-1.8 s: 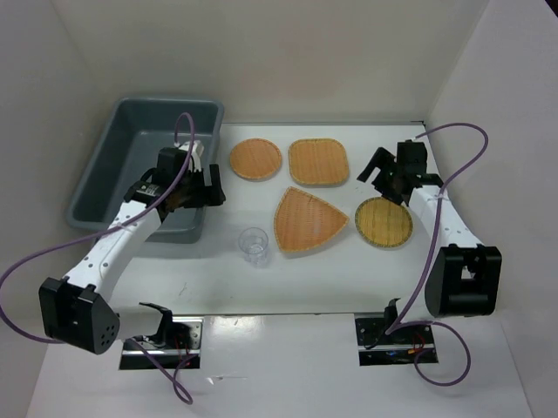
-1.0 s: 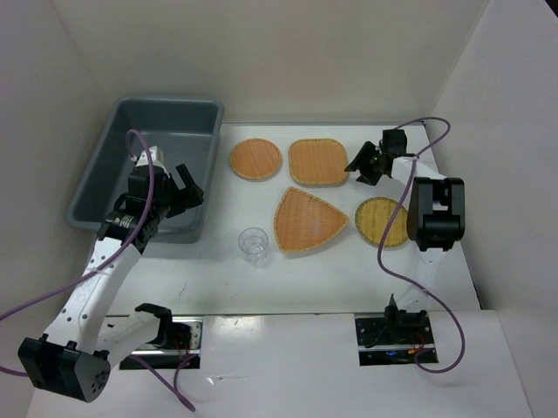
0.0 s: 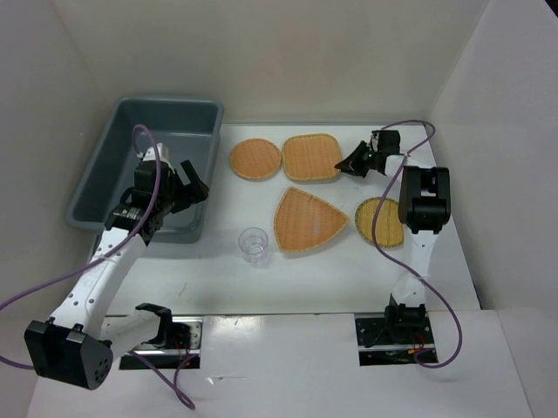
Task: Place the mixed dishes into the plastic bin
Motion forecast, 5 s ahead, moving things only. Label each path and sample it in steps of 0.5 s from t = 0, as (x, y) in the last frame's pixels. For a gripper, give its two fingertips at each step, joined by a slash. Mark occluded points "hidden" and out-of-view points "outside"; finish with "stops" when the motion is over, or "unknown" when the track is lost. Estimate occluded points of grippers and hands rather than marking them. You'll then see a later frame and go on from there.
square woven tray: (312, 158) (319, 141) (316, 139) (289, 135) (287, 133) (286, 131) (283, 133) (274, 138) (214, 127) (170, 149) (157, 168)
robot's left gripper: (180, 199)/(206, 188) (211, 174)/(230, 166) (229, 152)/(242, 144) (247, 165)/(256, 156) (246, 161)/(254, 151) (243, 158)/(252, 148) (246, 155)/(253, 145) (250, 136)/(250, 136) (193, 127)/(193, 126) (144, 163)/(144, 162) (137, 174)/(137, 173)
robot's right gripper: (337, 168)/(338, 169) (346, 140)/(347, 141) (343, 137)/(344, 138) (321, 133)/(322, 134) (316, 129)/(317, 130) (319, 124)/(319, 125) (317, 125)/(317, 126) (305, 132)/(306, 133) (317, 119)/(327, 133) (324, 125)/(335, 138) (325, 125)/(335, 138)

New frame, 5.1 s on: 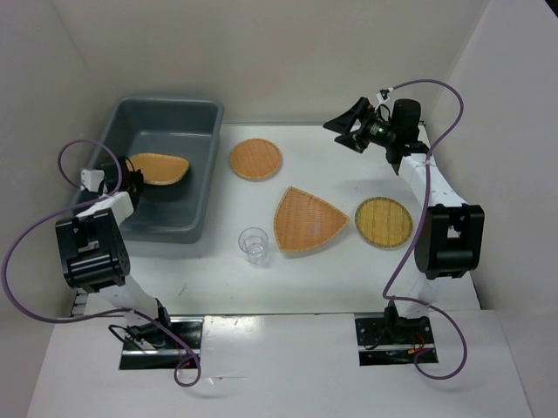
square woven tray: (157, 169) (171, 162) stops
fan-shaped woven tray: (308, 220) (308, 220) (308, 220) (308, 220) (308, 220) (308, 220) (308, 220) (308, 220) (312, 221) (321, 195) (252, 123)
robot's left gripper: (138, 177)/(138, 176) (154, 173)/(154, 170) (150, 180)/(149, 161) (135, 141)/(145, 117) (235, 157)/(252, 153) (266, 192)/(283, 193) (276, 199)/(292, 200) (284, 206)/(290, 206) (291, 209)/(291, 209) (297, 187)/(297, 187) (237, 116)/(237, 115)
robot's right gripper: (325, 125)/(335, 138) (325, 125)/(336, 138) (324, 134)/(336, 147) (327, 149)/(342, 161) (327, 150)/(342, 162) (326, 152)/(341, 165) (327, 156)/(342, 169) (328, 155)/(342, 167) (327, 156)/(342, 168) (344, 141)/(356, 156) (361, 133)/(374, 150)

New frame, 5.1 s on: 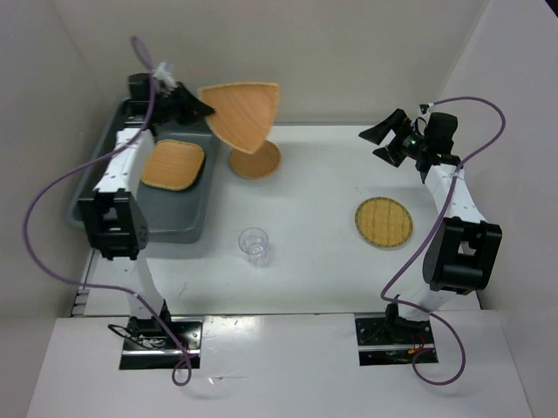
fan-shaped woven tray: (242, 114) (192, 139) (172, 153) (173, 157) (170, 160) stops
robot's left gripper: (214, 111)/(214, 110) (145, 140)/(145, 139) (149, 160)/(150, 159) (148, 162)/(153, 156) (140, 173)/(153, 156) (125, 170)/(143, 149) (162, 156)/(182, 140) (192, 161)/(218, 154) (255, 167)/(279, 181) (262, 169)/(281, 186) (265, 166)/(278, 183)
robot's right gripper: (361, 134)/(374, 151) (360, 137)/(373, 154) (359, 140)/(372, 157) (358, 141)/(371, 158) (354, 148)/(366, 164) (307, 152)/(323, 161) (281, 167)/(294, 176) (273, 157)/(285, 165) (321, 145)/(334, 161) (356, 122)/(370, 137) (354, 139)/(367, 154)

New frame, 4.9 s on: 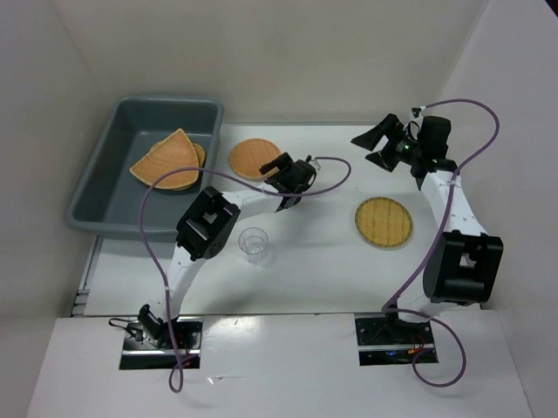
round orange woven plate: (255, 159) (255, 159) (249, 154) (245, 152) (246, 152) (262, 139) (235, 131) (171, 129) (157, 138) (169, 146) (166, 152)
robot's left gripper: (264, 167)/(277, 186) (257, 161)/(269, 176) (254, 166)/(258, 171) (255, 167)/(256, 169) (255, 164)/(255, 164) (284, 159)/(284, 159) (265, 113)/(265, 113) (177, 116)/(177, 116) (172, 140)/(172, 140) (182, 155)/(182, 155) (176, 154)/(185, 160)
robot's right gripper: (353, 140)/(366, 155) (354, 141)/(368, 155) (354, 142)/(367, 157) (351, 143)/(363, 157) (349, 144)/(360, 158) (354, 136)/(368, 148) (366, 116)/(383, 128) (367, 119)/(385, 133) (365, 122)/(382, 136) stops

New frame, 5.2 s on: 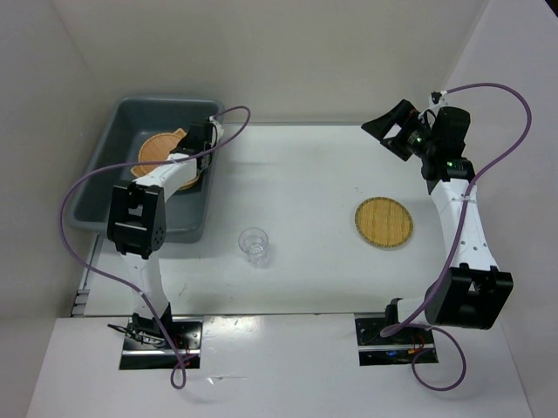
round yellow bamboo plate: (384, 222) (384, 222) (384, 222) (384, 222) (384, 222) (384, 222) (384, 222) (377, 217) (328, 156) (239, 119) (168, 135)
robot's left gripper: (179, 154)/(189, 160) (190, 130)/(208, 136) (276, 162)/(287, 162) (326, 209)/(334, 206) (339, 213)/(348, 209) (352, 220)/(358, 217) (359, 221)/(363, 218) (361, 218)/(361, 218) (321, 165)/(321, 165) (195, 101)/(195, 101) (150, 156)/(150, 156)
robot's right gripper: (364, 125)/(381, 140) (365, 124)/(384, 139) (389, 119)/(412, 138) (393, 131)/(416, 151) (391, 132)/(413, 151) (387, 137)/(409, 157) (385, 144)/(406, 164) (386, 145)/(406, 165) (398, 130)/(420, 150) (397, 134)/(419, 154) (390, 139)/(412, 158)

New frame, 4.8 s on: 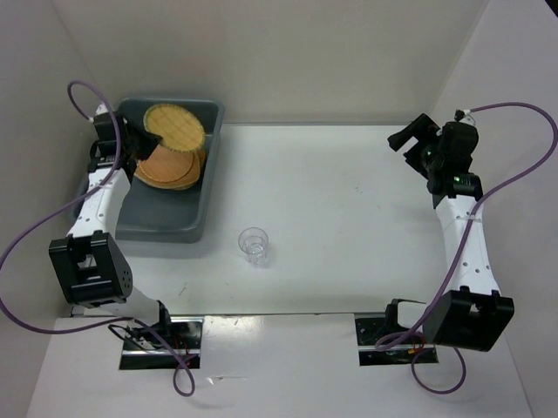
round yellow bamboo plate: (174, 127) (157, 151) (165, 157) (165, 164) stops
clear plastic cup: (254, 246) (254, 246) (254, 246) (254, 246) (254, 246) (254, 246) (254, 246) (254, 246) (254, 246) (275, 197) (162, 163)
robot's left gripper: (159, 137)/(159, 137) (145, 160)/(145, 160) (150, 169)/(152, 160) (142, 177)/(148, 165) (115, 163)/(127, 150) (229, 168)/(248, 170) (236, 217)/(254, 224) (240, 222)/(251, 227) (243, 241)/(244, 241) (265, 193)/(265, 193) (142, 167)/(142, 167)
robot's right gripper: (391, 138)/(413, 157) (388, 141)/(410, 161) (386, 144)/(407, 163) (385, 146)/(406, 165) (384, 146)/(405, 164) (380, 145)/(401, 163) (377, 151)/(397, 170) (377, 152)/(397, 170) (377, 154)/(397, 172) stops

